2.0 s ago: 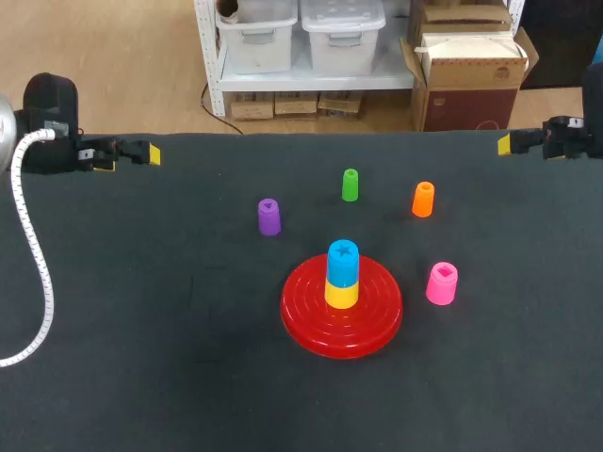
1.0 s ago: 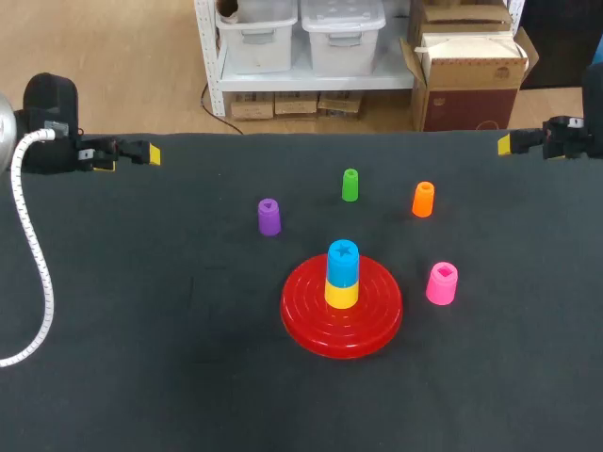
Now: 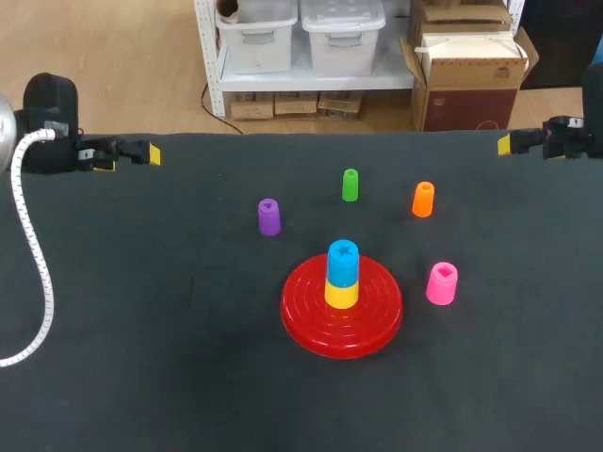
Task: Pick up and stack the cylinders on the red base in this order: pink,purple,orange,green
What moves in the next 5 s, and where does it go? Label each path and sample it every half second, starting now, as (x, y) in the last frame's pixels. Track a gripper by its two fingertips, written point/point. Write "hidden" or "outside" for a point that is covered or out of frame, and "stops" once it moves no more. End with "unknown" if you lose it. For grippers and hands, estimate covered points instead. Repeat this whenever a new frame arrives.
left gripper: (160, 157)/(115, 168) (167, 178)/(126, 170) (175, 186)/(147, 156) (181, 200)/(167, 155) (180, 210)/(170, 162) stops
right gripper: (498, 148)/(546, 157) (498, 148)/(546, 157) (498, 148)/(546, 157) (498, 148)/(546, 157) (498, 148)/(546, 157) (498, 148)/(546, 157) (498, 148)/(546, 157) (498, 148)/(546, 157) (491, 166)/(538, 170) (477, 216)/(523, 204) (466, 255)/(508, 230)

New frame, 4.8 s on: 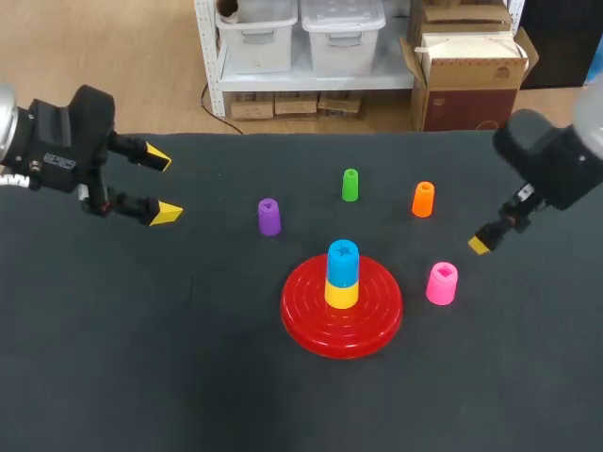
pink cylinder: (442, 283) (442, 283) (442, 283) (442, 283) (442, 283) (442, 283) (436, 270) (426, 247) (416, 224) (358, 210) (348, 229)
right gripper: (474, 249)/(518, 227) (453, 265)/(492, 235) (450, 269)/(488, 237) (448, 274)/(484, 239) (438, 282)/(477, 246) (430, 289)/(471, 254) (425, 276)/(458, 245) (419, 250)/(440, 227) (414, 225)/(422, 208) (364, 209)/(363, 191) (350, 227)/(349, 209)

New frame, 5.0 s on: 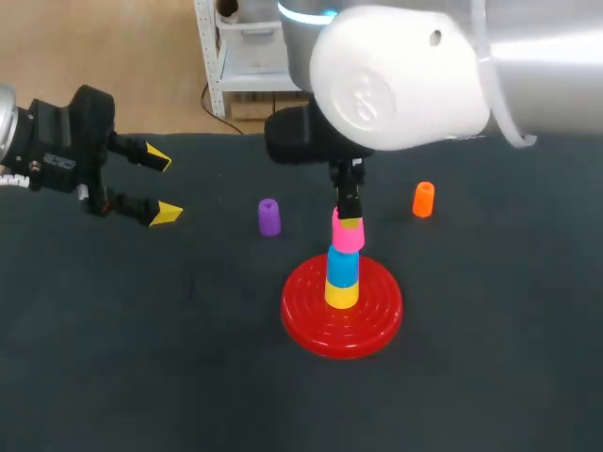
pink cylinder: (348, 229) (345, 237) stops
purple cylinder: (269, 218) (269, 218) (269, 218) (269, 218) (269, 218) (269, 218) (269, 218) (269, 218) (269, 218) (269, 218) (270, 205)
right gripper: (350, 227)/(349, 209) (347, 236)/(346, 218) (347, 239)/(347, 217) (347, 242)/(349, 216) (338, 217)/(347, 179) (306, 205)/(314, 169) (280, 210)/(286, 176) (268, 218)/(276, 183) (264, 223)/(275, 187) (265, 225)/(274, 191) (266, 210)/(274, 181)

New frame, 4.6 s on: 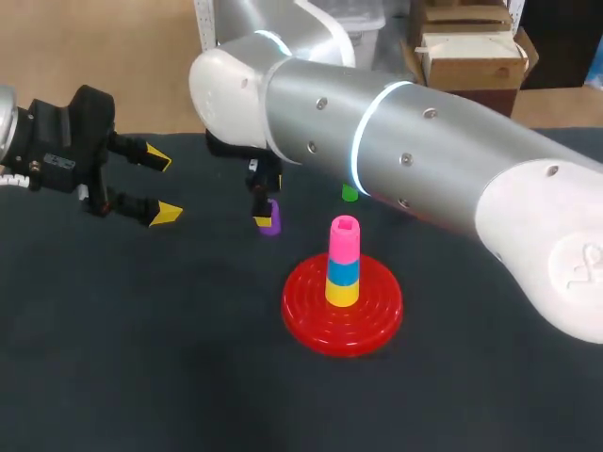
purple cylinder: (269, 218) (270, 202) (271, 187) (289, 165) (338, 166) (370, 202) (361, 207) (350, 210) (348, 213) stops
right gripper: (265, 226)/(274, 192) (267, 206)/(275, 179) (268, 186)/(275, 165) (288, 160)/(292, 144) (338, 159)/(337, 143) (372, 195)/(366, 176) (366, 205)/(355, 184) (355, 211)/(343, 190) (353, 213)/(341, 193) (349, 215)/(338, 194) (379, 199)/(377, 175)

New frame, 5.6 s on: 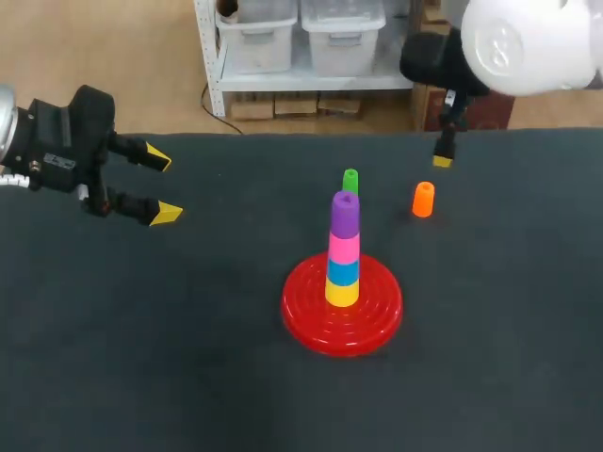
orange cylinder: (423, 200) (423, 200) (423, 200) (423, 200) (419, 188) (412, 179) (388, 178) (365, 177) (352, 175) (345, 180) (346, 181)
right gripper: (441, 167)/(455, 134) (429, 198)/(442, 165) (422, 207)/(439, 172) (421, 209)/(439, 177) (420, 190)/(429, 168) (414, 175)/(415, 161) (394, 174)/(387, 159) (374, 173)/(358, 157) (363, 169)/(344, 154) (354, 173)/(335, 158) (356, 175)/(337, 160)

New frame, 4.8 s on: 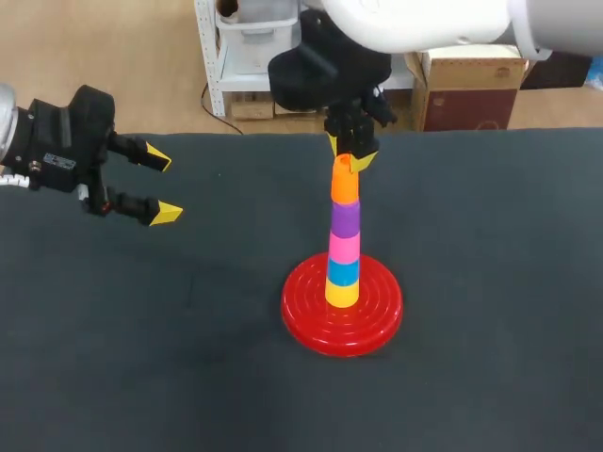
orange cylinder: (345, 179) (347, 185) stops
right gripper: (354, 172)/(336, 157) (357, 179)/(339, 164) (359, 187)/(340, 171) (380, 160)/(343, 127) (381, 158)/(348, 123) (376, 166)/(353, 132) (371, 173)/(358, 140) (367, 182)/(356, 149) (362, 192)/(351, 158) (358, 191)/(351, 164) (355, 187)/(351, 169)

